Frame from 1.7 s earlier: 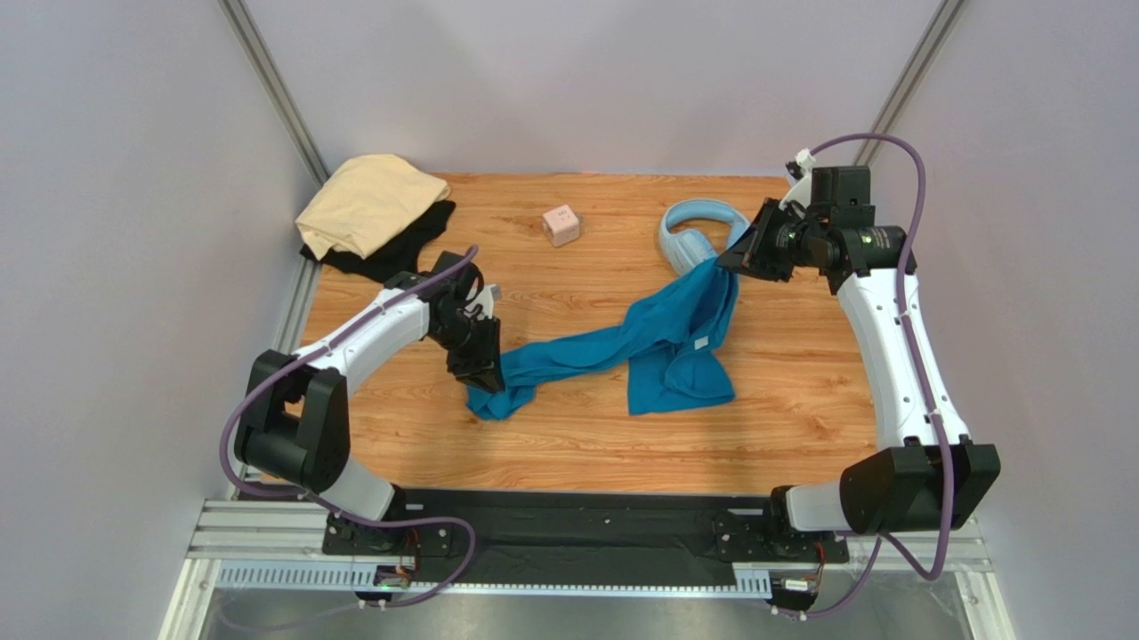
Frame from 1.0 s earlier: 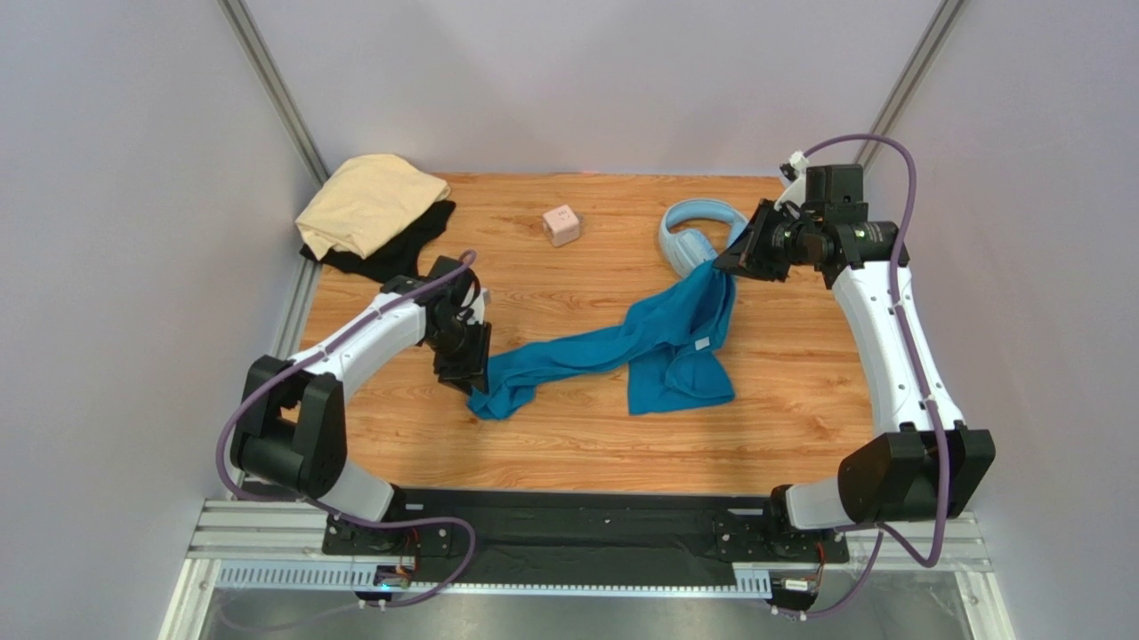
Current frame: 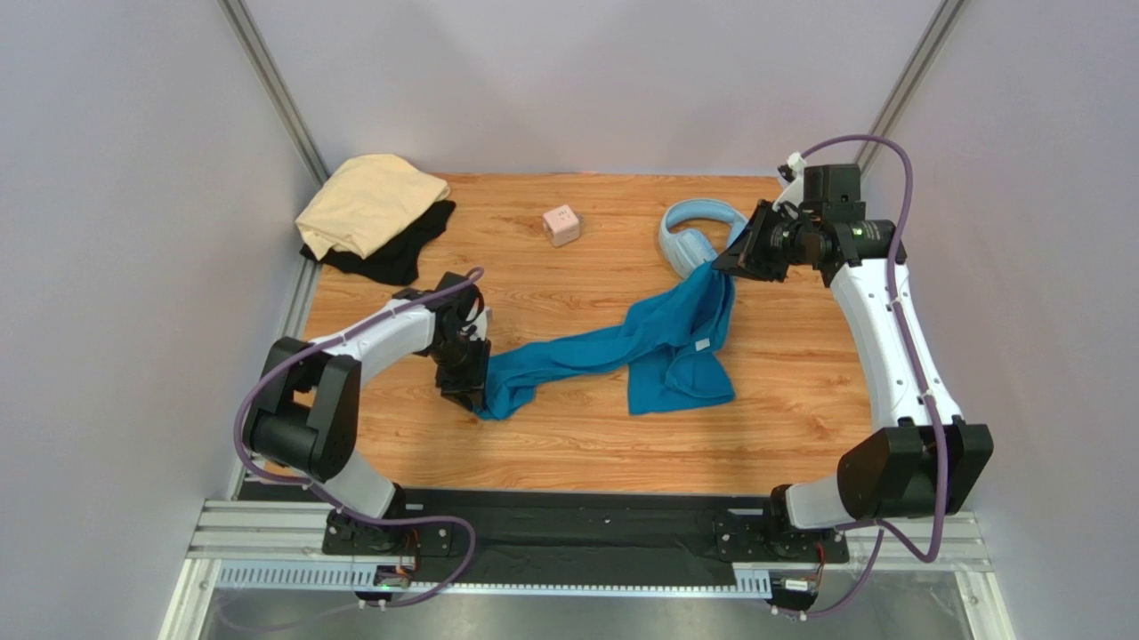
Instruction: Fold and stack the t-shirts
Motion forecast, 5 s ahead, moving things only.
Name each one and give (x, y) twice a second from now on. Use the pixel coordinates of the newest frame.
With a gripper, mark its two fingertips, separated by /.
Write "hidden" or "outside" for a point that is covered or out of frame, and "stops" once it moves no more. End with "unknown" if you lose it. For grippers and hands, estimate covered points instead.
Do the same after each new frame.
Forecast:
teal t-shirt: (637, 350) (637, 350) (634, 350) (606, 339) (689, 287) (712, 315) (709, 332) (705, 334) stops
robot's left gripper: (474, 408)/(484, 408) (480, 408)/(480, 408) (477, 380)/(477, 380) (461, 293)/(461, 293) (403, 212)/(403, 212) (484, 299)/(487, 298) (582, 327)/(591, 327) (599, 358)/(608, 359) (607, 359)/(616, 360) (610, 352)/(619, 352) (620, 354)/(620, 354)
robot's right gripper: (717, 266)/(717, 266) (717, 266)/(717, 266) (717, 266)/(717, 266) (723, 248)/(723, 248) (758, 151)/(758, 151) (742, 209)/(742, 209) (736, 267)/(736, 267) (735, 283)/(735, 283) stops

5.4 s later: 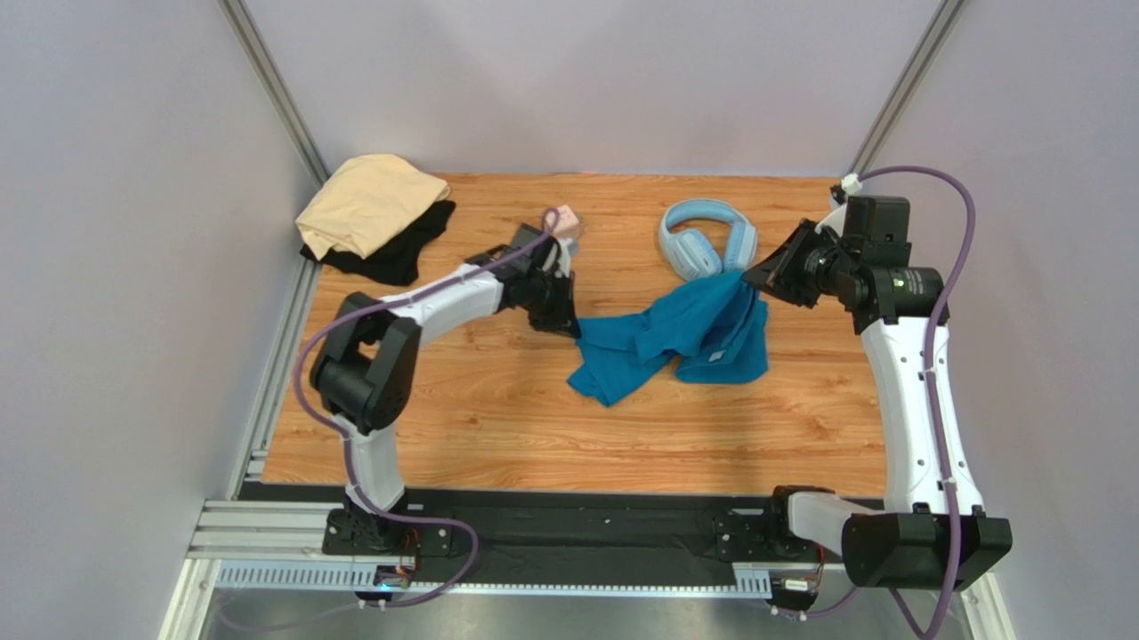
teal t-shirt: (680, 334) (627, 295) (618, 278) (643, 239) (624, 300) (603, 365) (602, 396) (602, 399) (603, 391) stops
robot's left gripper: (580, 336)/(580, 336) (482, 243)/(482, 243) (425, 202)/(425, 202) (346, 174)/(346, 174) (248, 194)/(248, 194) (406, 273)/(406, 273) (427, 310)/(427, 310) (433, 303)/(433, 303) (437, 286)/(437, 286) (446, 295)/(446, 295) (450, 286)/(450, 286)
robot's right gripper: (746, 278)/(746, 278) (770, 210)/(770, 210) (794, 176)/(794, 176) (887, 164)/(887, 164) (954, 194)/(954, 194) (789, 241)/(789, 241) (742, 334)/(742, 334) (734, 330)/(734, 330) (736, 277)/(736, 277) (714, 254)/(714, 254) (662, 248)/(662, 248)

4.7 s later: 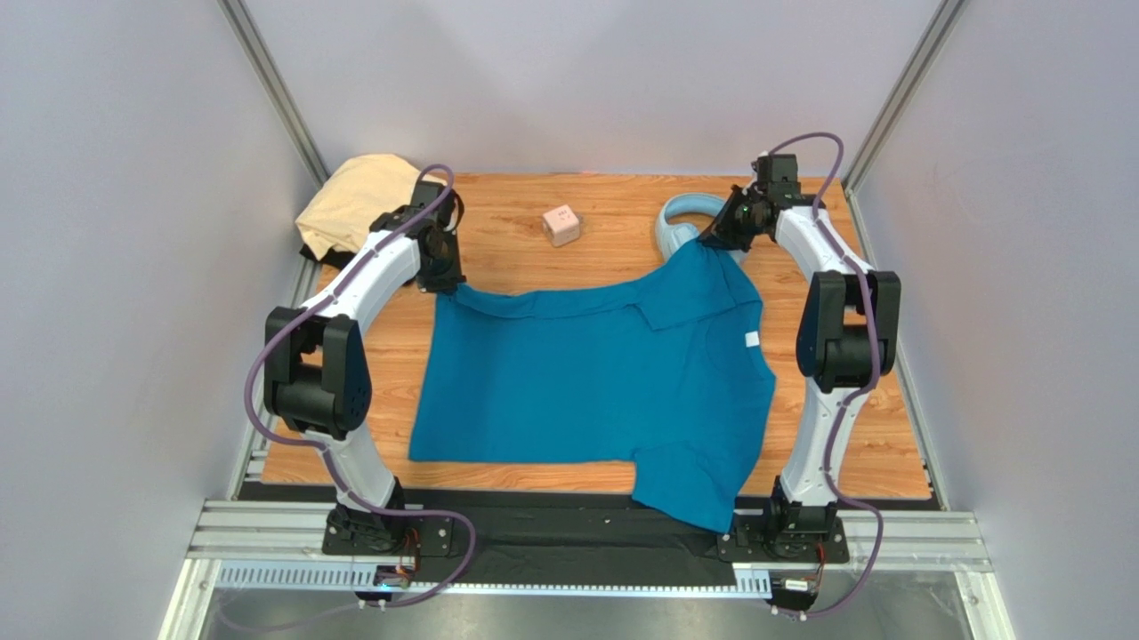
robot's left gripper: (450, 292)/(450, 292) (450, 288)/(450, 288) (447, 289)/(447, 289) (441, 302)/(441, 302) (443, 301)/(443, 301) (448, 305)/(448, 305) (451, 308)/(451, 308) (451, 316)/(451, 316) (450, 320)/(450, 320) (448, 324)/(448, 324) (449, 329)/(449, 329)
robot's right gripper: (700, 241)/(700, 241) (644, 273)/(644, 273) (644, 276)/(644, 276) (656, 270)/(656, 270) (655, 282)/(656, 283) (683, 246)/(695, 252) (648, 299)/(660, 302) (645, 331)/(660, 333) (651, 334)/(667, 335) (658, 330)/(658, 330) (666, 311)/(666, 311)

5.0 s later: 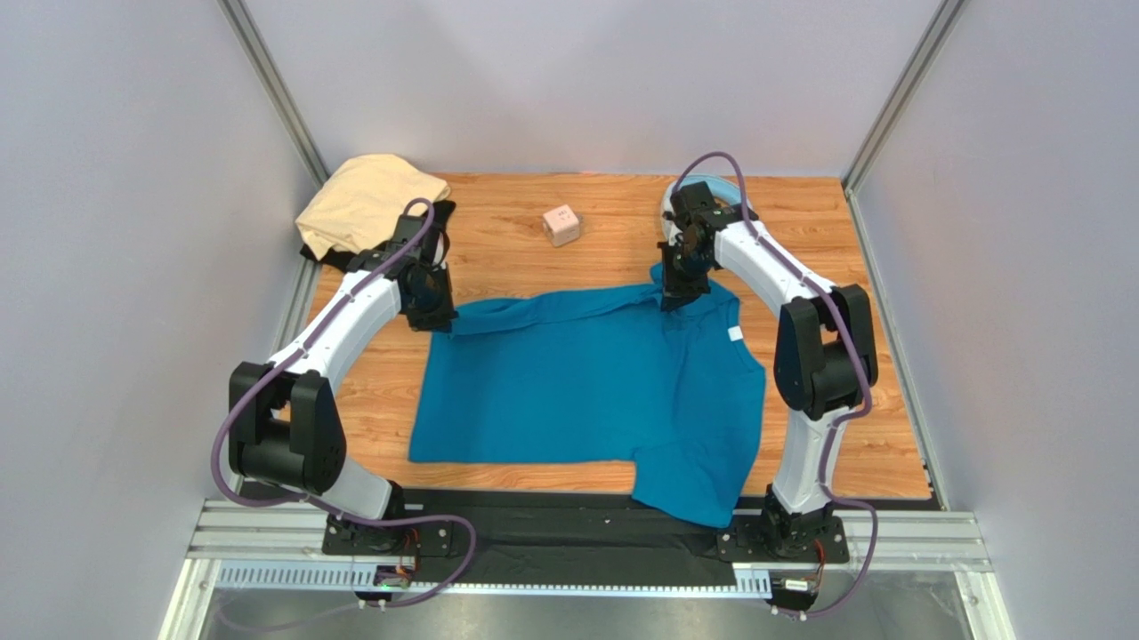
teal t-shirt: (603, 386) (602, 383) (597, 354) (620, 294) (591, 267) (587, 316) (580, 356) stops
robot's left gripper: (449, 329)/(449, 329) (448, 320)/(448, 320) (424, 241)/(424, 241) (388, 212)/(388, 212) (343, 197)/(343, 197) (403, 250)/(403, 250) (416, 300)/(416, 300) (417, 321)/(417, 321) stops
robot's right gripper: (666, 309)/(666, 309) (674, 290)/(674, 290) (714, 222)/(714, 222) (785, 175)/(785, 175) (811, 166)/(811, 166) (703, 170)/(703, 170) (595, 294)/(595, 294) (574, 296)/(575, 296) (602, 299)/(621, 296) (630, 294)/(648, 293) (620, 304)/(636, 304)

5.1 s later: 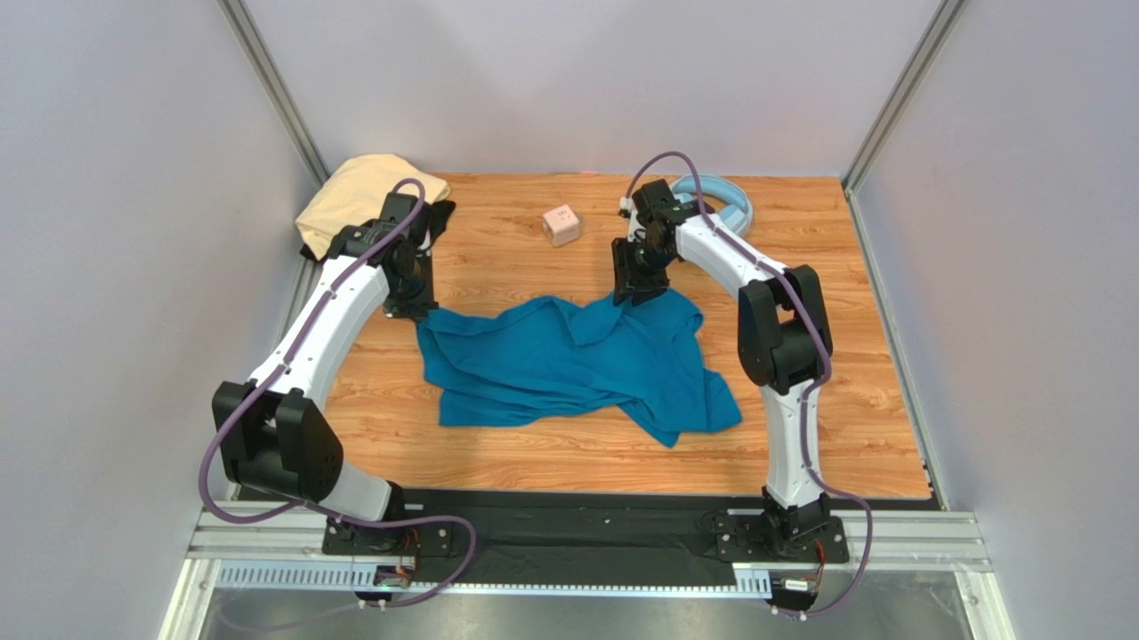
robot's left gripper: (419, 319)/(419, 319) (418, 323)/(418, 323) (419, 325)/(419, 325) (421, 336)/(421, 336) (425, 339)/(425, 339) (428, 339)/(428, 339) (428, 340)/(428, 340) (430, 341)/(430, 341) (435, 343)/(435, 343) (440, 354)/(440, 354) (441, 354)/(441, 354)
robot's right gripper: (616, 304)/(632, 303) (585, 288)/(601, 288) (563, 270)/(579, 273) (587, 261)/(602, 265) (633, 265)/(649, 269) (603, 294)/(619, 297) (592, 304)/(607, 307) (555, 292)/(570, 294) (551, 260)/(567, 265) (578, 295)/(595, 301) (575, 297)/(592, 303)

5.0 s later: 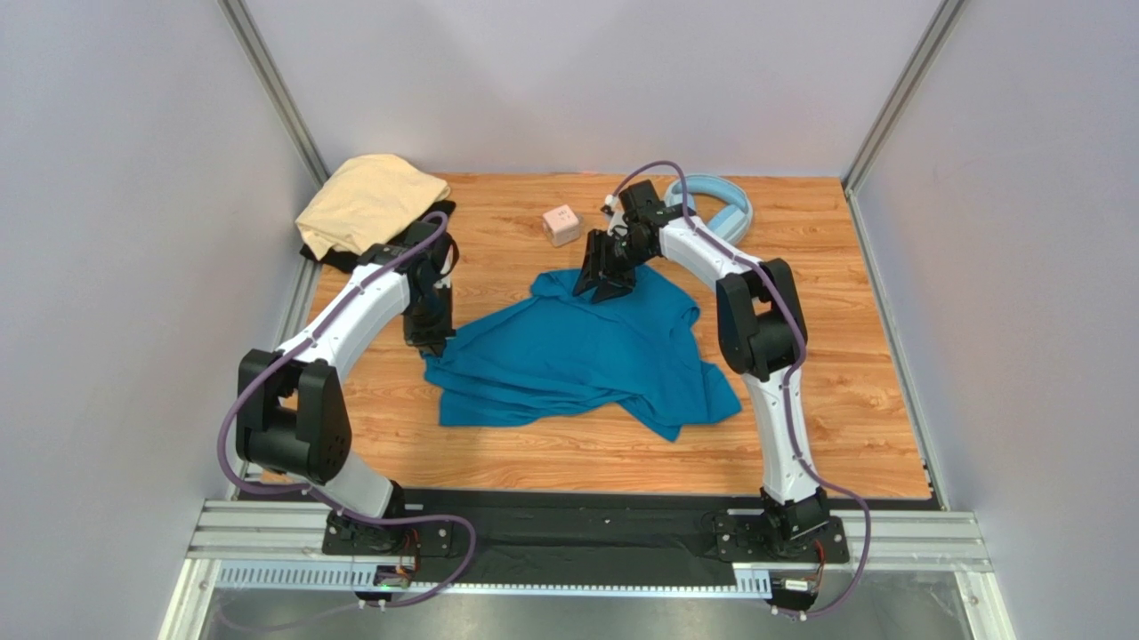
teal t-shirt: (584, 350) (584, 350) (584, 350) (584, 350) (582, 344) (580, 308) (625, 298) (640, 330) (638, 361) (576, 380) (568, 382)
robot's left gripper: (441, 354)/(441, 354) (443, 352)/(443, 352) (444, 347)/(444, 347) (445, 345)/(445, 345) (439, 318)/(439, 318) (395, 221)/(395, 221) (373, 231)/(373, 231) (352, 270)/(352, 270) (412, 282)/(412, 282) (424, 307)/(424, 307) (430, 292)/(430, 292)
robot's right gripper: (575, 294)/(591, 300) (575, 298)/(590, 304) (581, 303)/(581, 303) (590, 284)/(590, 284) (614, 255)/(614, 255) (691, 185)/(691, 185) (795, 175)/(795, 175) (860, 212)/(860, 212) (764, 126)/(764, 126) (697, 233)/(697, 233) (694, 240)/(694, 240)

